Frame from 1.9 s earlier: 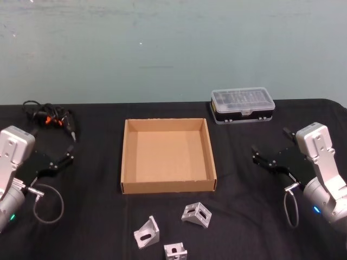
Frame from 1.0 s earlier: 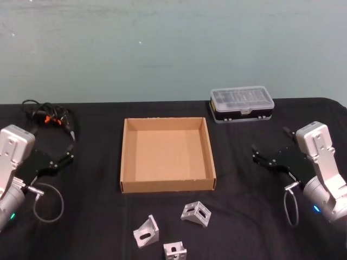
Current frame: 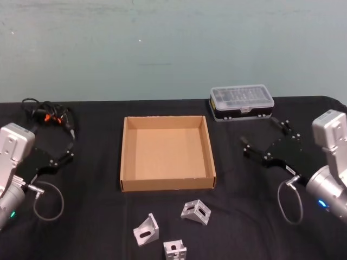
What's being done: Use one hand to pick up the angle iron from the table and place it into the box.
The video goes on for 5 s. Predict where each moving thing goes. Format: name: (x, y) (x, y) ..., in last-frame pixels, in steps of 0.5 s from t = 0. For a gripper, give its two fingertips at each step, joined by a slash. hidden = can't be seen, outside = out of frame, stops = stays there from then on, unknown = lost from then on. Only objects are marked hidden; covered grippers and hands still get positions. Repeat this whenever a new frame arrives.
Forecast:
robot's right gripper: (244, 140)/(273, 121) (221, 174)/(240, 146) (210, 211)/(222, 183) (200, 220)/(212, 189) (194, 219)/(207, 189) (191, 220)/(203, 191) (189, 223)/(200, 194) (187, 223)/(198, 194) (187, 222)/(198, 195) (189, 215)/(195, 200) (190, 215)/(195, 201)

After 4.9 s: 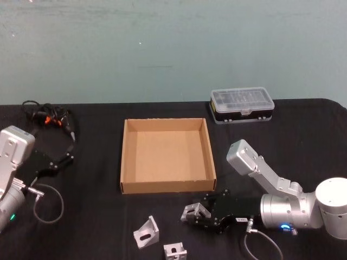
silver angle bracket: (196, 214) (192, 196) (197, 154) (189, 137) (178, 141) (174, 148) (172, 156) (172, 160) stops
robot's right gripper: (190, 215)/(195, 201) (187, 199)/(193, 185) (196, 148)/(205, 137) (185, 132)/(194, 123) (171, 140)/(180, 132) (166, 150)/(174, 141) (164, 152)/(172, 144) (162, 155)/(175, 140) (160, 157)/(178, 138) (163, 153)/(181, 133) (168, 155)/(183, 130)

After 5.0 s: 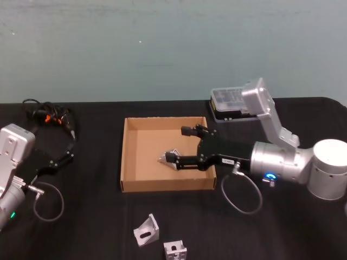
silver angle bracket: (176, 252) (176, 252) (176, 252) (176, 252) (176, 252) (176, 252) (176, 252) (176, 251) (176, 249) (175, 245) (173, 228)
robot's right gripper: (168, 155)/(183, 130) (187, 202)/(191, 168) (191, 243)/(189, 204) (183, 258)/(181, 218) outside/(175, 225) outside/(171, 230) outside/(171, 231) outside/(171, 238) (174, 253)/(173, 246) (174, 251)/(174, 247) (172, 236)/(172, 232)

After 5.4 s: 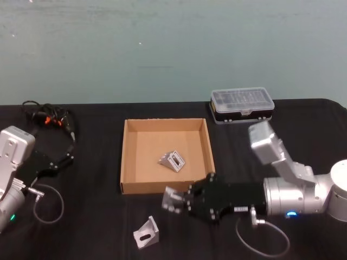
silver angle bracket: (173, 200) (177, 151) (177, 139) (177, 127) (176, 135) (174, 139) stops
robot's right gripper: (175, 200)/(175, 196) (178, 149)/(180, 146) (175, 124)/(177, 121) (174, 124)/(176, 122) (172, 133)/(174, 131) (171, 134)/(173, 132) (165, 137)/(176, 127) (162, 141)/(181, 124) (162, 141)/(181, 124) (167, 133)/(188, 115) (163, 147)/(181, 124)

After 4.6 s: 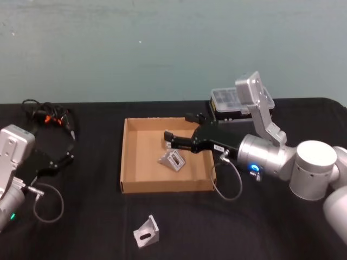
silver angle bracket: (147, 232) (147, 232) (147, 232) (147, 232) (147, 232) (147, 232) (147, 232) (147, 232) (147, 231) (147, 231) (146, 225)
robot's right gripper: (167, 133)/(187, 115) (161, 155)/(177, 130) (149, 198)/(155, 167) (147, 230)/(148, 197) (152, 241)/(151, 206) (150, 243)/(149, 208) (146, 243)/(146, 209) (144, 243)/(145, 209) (144, 239)/(144, 213) (144, 233)/(144, 218) (144, 233)/(144, 218)

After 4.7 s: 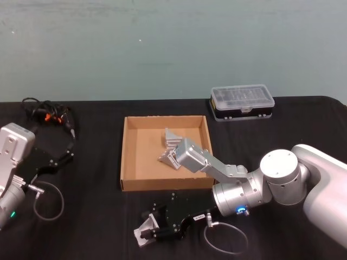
silver angle bracket: (147, 231) (146, 220) (145, 209) (147, 190) (155, 148) (151, 134) (148, 141) (149, 150) (149, 156) stops
robot's right gripper: (144, 233)/(144, 218) (144, 233)/(144, 218) (141, 228)/(141, 212) (144, 189)/(147, 174) (156, 141)/(162, 129) (147, 127)/(155, 118) (142, 139)/(150, 131) (144, 143)/(152, 135) (141, 145)/(154, 133) (139, 147)/(157, 131) (139, 135)/(157, 115)

